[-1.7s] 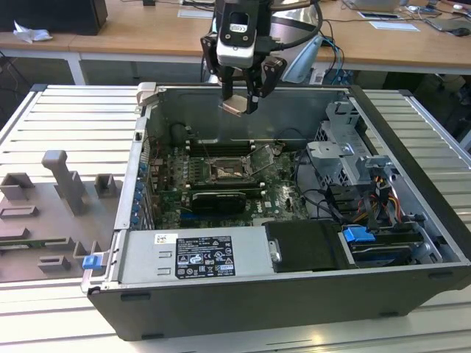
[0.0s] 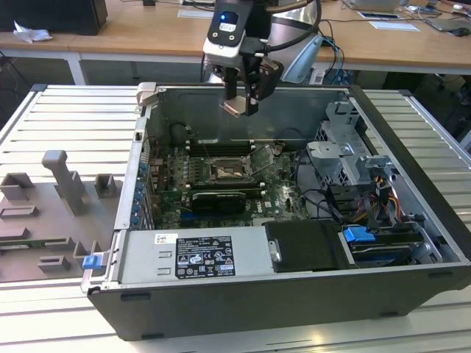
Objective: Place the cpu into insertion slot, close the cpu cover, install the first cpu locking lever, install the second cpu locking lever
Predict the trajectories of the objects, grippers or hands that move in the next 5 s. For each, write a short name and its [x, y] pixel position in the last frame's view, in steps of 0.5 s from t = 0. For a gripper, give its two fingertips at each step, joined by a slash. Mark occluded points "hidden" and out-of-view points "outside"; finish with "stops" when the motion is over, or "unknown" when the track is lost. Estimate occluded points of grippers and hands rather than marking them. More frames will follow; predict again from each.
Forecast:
square silver CPU: [238, 107] [238, 107] [238, 108] [238, 109] [239, 110] [239, 113] [240, 115] [240, 118] [241, 121] [241, 123] [241, 125]
gripper: [249, 115]/[232, 103] [249, 116]/[233, 103] [249, 117]/[234, 103] [249, 118]/[234, 104] [248, 120]/[234, 106] [248, 123]/[235, 109] [247, 126]/[236, 111] [246, 129]/[238, 114] [245, 131]/[239, 115] [244, 134]/[240, 118] [244, 137]/[241, 121]

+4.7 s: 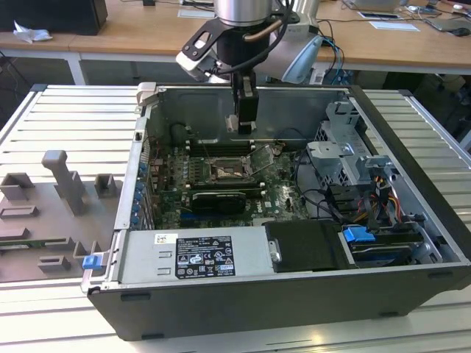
square silver CPU: [241, 124] [241, 127] [240, 130] [240, 134] [239, 137] [237, 141] [236, 144] [235, 148] [233, 151] [231, 155] [231, 159]
gripper: [244, 135]/[241, 119] [244, 138]/[241, 122] [243, 141]/[241, 125] [243, 144]/[240, 128] [243, 149]/[240, 133] [242, 152]/[239, 136] [241, 155]/[238, 140] [237, 159]/[235, 143] [236, 161]/[234, 146] [234, 165]/[231, 150] [233, 170]/[231, 155]

